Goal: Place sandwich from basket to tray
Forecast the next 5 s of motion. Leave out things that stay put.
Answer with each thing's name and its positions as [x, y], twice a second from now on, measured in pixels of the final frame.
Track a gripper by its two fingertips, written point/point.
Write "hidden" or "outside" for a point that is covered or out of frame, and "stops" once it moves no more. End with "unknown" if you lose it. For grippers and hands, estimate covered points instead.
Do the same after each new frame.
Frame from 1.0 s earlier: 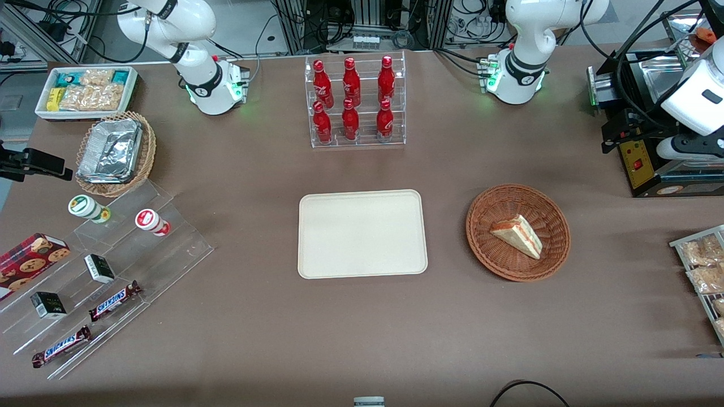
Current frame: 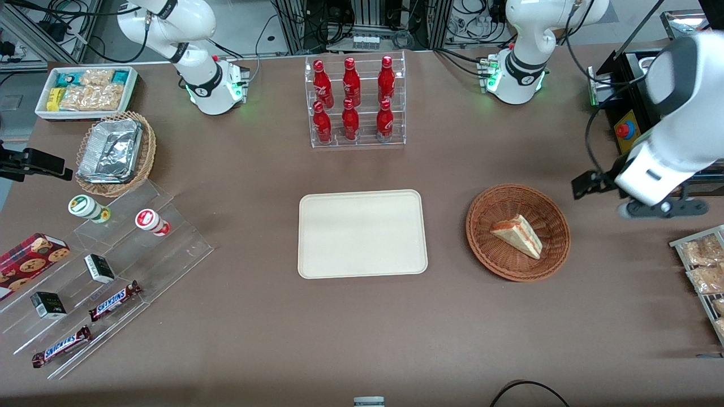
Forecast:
triangular sandwich: [518, 235] [518, 236] [518, 237] [518, 237] [518, 237] [517, 234] [501, 222] [433, 227] [393, 227] [369, 226] [355, 225]
gripper: [576, 196]/[617, 194] [543, 226]/[569, 208] [514, 226]/[535, 206] [504, 233]/[524, 213] [513, 241]/[528, 222] [515, 236]/[521, 229] [504, 214]/[509, 210] [417, 212]/[422, 210] [368, 212]/[374, 211] [356, 214]/[361, 214] [355, 218]/[360, 218]

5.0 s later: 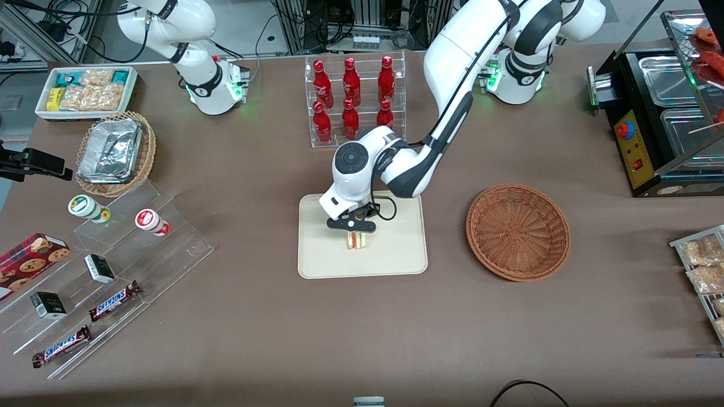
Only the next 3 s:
gripper: [355, 218]/[360, 218] [344, 219]/[364, 220] [374, 212]/[412, 209] [485, 210]/[528, 202] [573, 184]/[620, 180] [600, 164]/[648, 163] [606, 164]/[654, 165]

